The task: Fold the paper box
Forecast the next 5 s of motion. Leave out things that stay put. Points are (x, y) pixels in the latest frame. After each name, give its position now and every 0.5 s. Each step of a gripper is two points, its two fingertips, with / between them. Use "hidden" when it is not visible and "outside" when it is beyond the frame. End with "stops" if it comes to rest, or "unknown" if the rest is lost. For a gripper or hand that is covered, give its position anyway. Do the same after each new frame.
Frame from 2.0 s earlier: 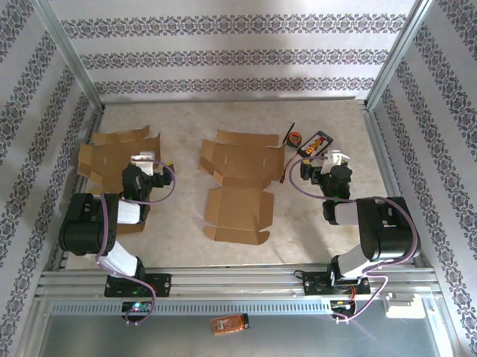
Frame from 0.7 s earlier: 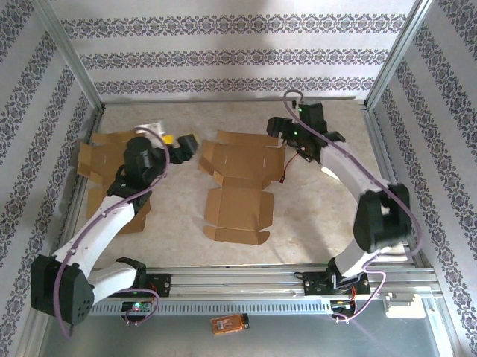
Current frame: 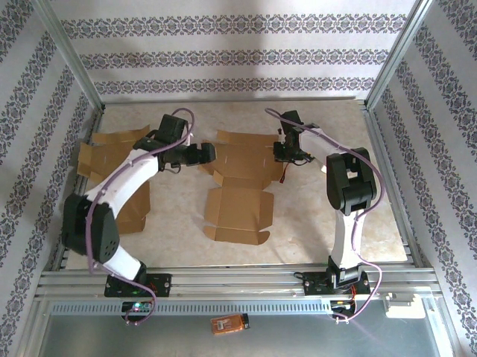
brown cardboard box: (241, 184) (243, 191) (239, 192) (233, 186) (234, 188) (235, 182) (241, 167) (240, 168) (240, 169) stops
robot's left gripper: (189, 160)/(212, 156) (193, 171)/(205, 166) (202, 169)/(203, 169) (202, 158)/(202, 158) (205, 157)/(206, 157) (192, 145)/(206, 147) (193, 141)/(199, 133) (212, 131)/(213, 128) (225, 135)/(227, 132) (204, 145)/(209, 144) (207, 165)/(216, 164)
robot's right gripper: (279, 159)/(283, 160) (276, 159)/(277, 159) (270, 156)/(275, 156) (255, 137)/(267, 126) (248, 147)/(251, 139) (245, 136)/(245, 136) (244, 128)/(244, 128) (243, 128)/(243, 127) (245, 129)/(245, 128) stops

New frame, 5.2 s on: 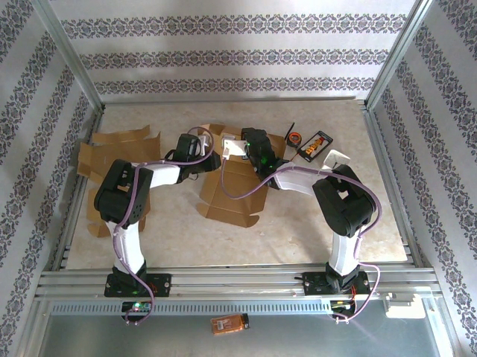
brown cardboard box: (238, 173) (240, 175) (241, 177) (241, 179) (240, 180) (239, 181) (239, 182) (238, 183) stops
robot's left gripper: (215, 162)/(220, 161) (231, 163)/(237, 163) (189, 139)/(203, 141) (202, 143)/(210, 145) (209, 146)/(209, 146) (210, 142)/(210, 142) (214, 143)/(214, 143) (216, 145)/(216, 145) stops
robot's right gripper: (245, 132)/(245, 130) (246, 132)/(246, 130) (246, 135)/(246, 133) (245, 136)/(245, 134) (242, 144)/(242, 137) (247, 113)/(261, 100) (247, 136)/(258, 135) (248, 142)/(256, 142) (246, 137)/(256, 139) (252, 133)/(261, 136) (242, 145)/(250, 147)

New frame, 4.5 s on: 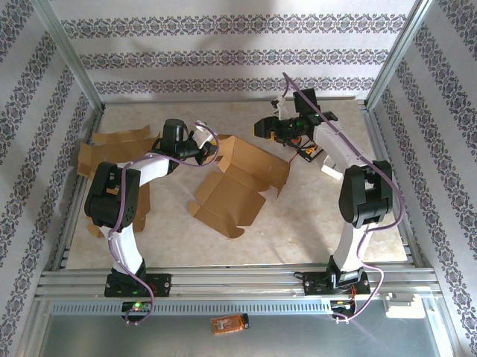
brown cardboard box: (238, 184) (235, 184) (233, 184) (233, 186) (232, 188) (231, 188) (231, 188) (230, 186) (227, 184) stops
robot's left gripper: (219, 144)/(219, 145) (219, 144)/(219, 144) (220, 145)/(221, 145) (223, 154)/(227, 156) (216, 154)/(225, 160) (190, 144)/(199, 149) (210, 155)/(214, 161) (218, 159)/(219, 164) (227, 161)/(228, 164) (224, 159)/(225, 164) (209, 153)/(212, 159)
robot's right gripper: (252, 133)/(261, 136) (242, 145)/(250, 147) (242, 148)/(248, 148) (241, 148)/(246, 148) (236, 154)/(241, 152) stops

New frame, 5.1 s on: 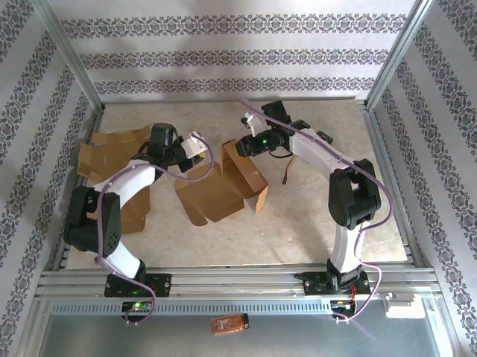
brown cardboard box: (224, 184) (224, 184) (224, 184) (224, 183) (223, 182) (224, 180) (230, 179) (233, 179) (242, 184) (245, 189) (246, 189)
robot's left gripper: (201, 149)/(204, 155) (214, 140)/(216, 152) (224, 150)/(225, 163) (230, 153)/(231, 161) (233, 153)/(234, 156) (232, 151)/(237, 157) (237, 148)/(237, 149) (237, 146)/(238, 147) (226, 154)/(227, 155) (217, 165)/(229, 167) (211, 127)/(227, 125)
robot's right gripper: (236, 151)/(242, 149) (236, 151)/(242, 149) (236, 152)/(242, 149) (236, 152)/(242, 150) (236, 154)/(249, 151) (239, 157)/(248, 154) (239, 153)/(248, 149) (240, 151)/(249, 148) (257, 134)/(275, 138) (270, 142)/(287, 149) (260, 147)/(279, 156)

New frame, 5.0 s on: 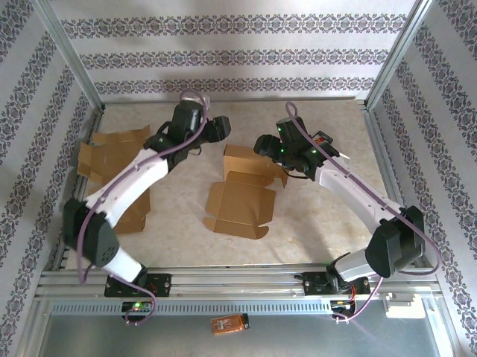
robot's left gripper: (212, 127)/(227, 125) (222, 157)/(237, 152) (227, 156)/(237, 152) (228, 157)/(237, 153) (228, 156)/(237, 153) (228, 156)/(237, 153) (228, 156)/(237, 153) (228, 156)/(237, 153) (228, 157)/(237, 153) (227, 156)/(236, 153) (220, 155)/(234, 151)
robot's right gripper: (260, 147)/(279, 156) (256, 152)/(276, 162) (254, 153)/(267, 161) (264, 162)/(281, 170) (259, 183)/(276, 189) (258, 172)/(273, 177) (250, 174)/(266, 178) (278, 172)/(299, 175) (282, 168)/(291, 168) (271, 168)/(273, 168) (273, 167)/(274, 167)

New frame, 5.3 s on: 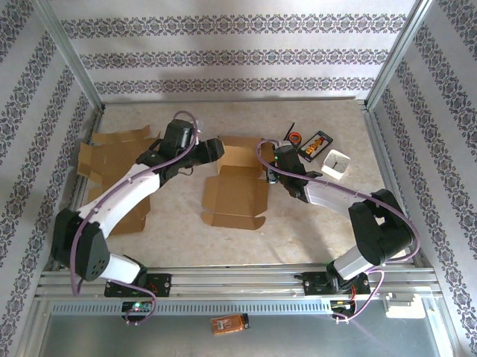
brown cardboard box: (238, 181) (231, 172) (234, 171) (236, 172) (225, 177) (225, 166) (227, 163) (237, 161) (237, 166) (234, 168) (231, 171)
robot's left gripper: (208, 152)/(222, 149) (237, 186)/(237, 186) (247, 198)/(247, 198) (252, 195)/(252, 195) (254, 189)/(254, 189) (238, 180)/(238, 180) (233, 194)/(233, 194) (246, 193)/(247, 193) (250, 194)/(250, 194) (247, 194)/(249, 194) (220, 171)/(228, 169)
robot's right gripper: (273, 166)/(274, 166) (271, 165)/(272, 165) (269, 165)/(270, 165) (267, 165)/(268, 165) (262, 168)/(262, 169) (266, 169)/(267, 169) (269, 167)/(269, 167) (266, 164)/(267, 164) (262, 167)/(263, 167) (262, 172)/(263, 172) (260, 174)/(261, 174)

